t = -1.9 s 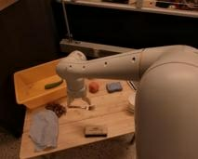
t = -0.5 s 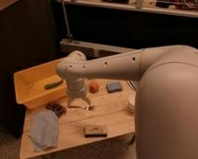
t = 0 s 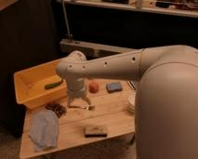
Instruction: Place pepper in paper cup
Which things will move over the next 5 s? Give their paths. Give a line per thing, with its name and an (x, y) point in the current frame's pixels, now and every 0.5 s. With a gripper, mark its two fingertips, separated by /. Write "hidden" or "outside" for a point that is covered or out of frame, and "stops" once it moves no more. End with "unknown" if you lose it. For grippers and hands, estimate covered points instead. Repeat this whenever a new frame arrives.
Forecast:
robot's right gripper: (70, 105)/(89, 103) (70, 104)/(89, 102) (73, 89)/(90, 82) (73, 75)/(86, 65) (73, 73)/(83, 63) (68, 71)/(76, 60) (66, 71)/(73, 59) (61, 72)/(64, 60) (61, 72)/(64, 60) (61, 72)/(65, 60) (61, 75)/(61, 60)

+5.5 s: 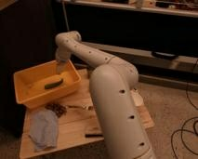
robot's right gripper: (57, 74)/(57, 60) (57, 77)/(56, 64) (58, 81)/(56, 68) (57, 83)/(55, 70) (57, 86)/(54, 73) (56, 90)/(54, 77) (57, 91)/(55, 78) (57, 90)/(54, 77) (57, 89)/(54, 77) (57, 90)/(53, 78) (57, 90)/(53, 80)

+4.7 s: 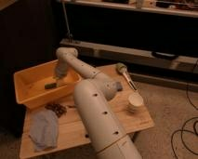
green pepper: (54, 84) (54, 84) (54, 84) (55, 86) (53, 79) (54, 72) (59, 67) (67, 65) (80, 68) (92, 75) (95, 77)
robot's right gripper: (57, 90)/(53, 79) (57, 91)/(54, 80) (59, 92)/(56, 81) (58, 90)/(57, 87) (57, 83)/(57, 82) (55, 72)/(55, 71) (59, 67)/(59, 66) (71, 66)/(71, 65) (83, 70)/(83, 69) (94, 78)/(95, 77) (97, 80)/(98, 79)

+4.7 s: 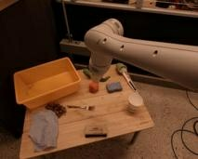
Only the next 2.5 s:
green pepper: (95, 77) (95, 77) (106, 76) (125, 76) (139, 83) (144, 92)
robot's right gripper: (97, 80)/(97, 78) (97, 80)/(98, 79) (104, 79)/(105, 77) (129, 78)/(129, 77) (144, 86)/(144, 85) (147, 95)/(147, 93)

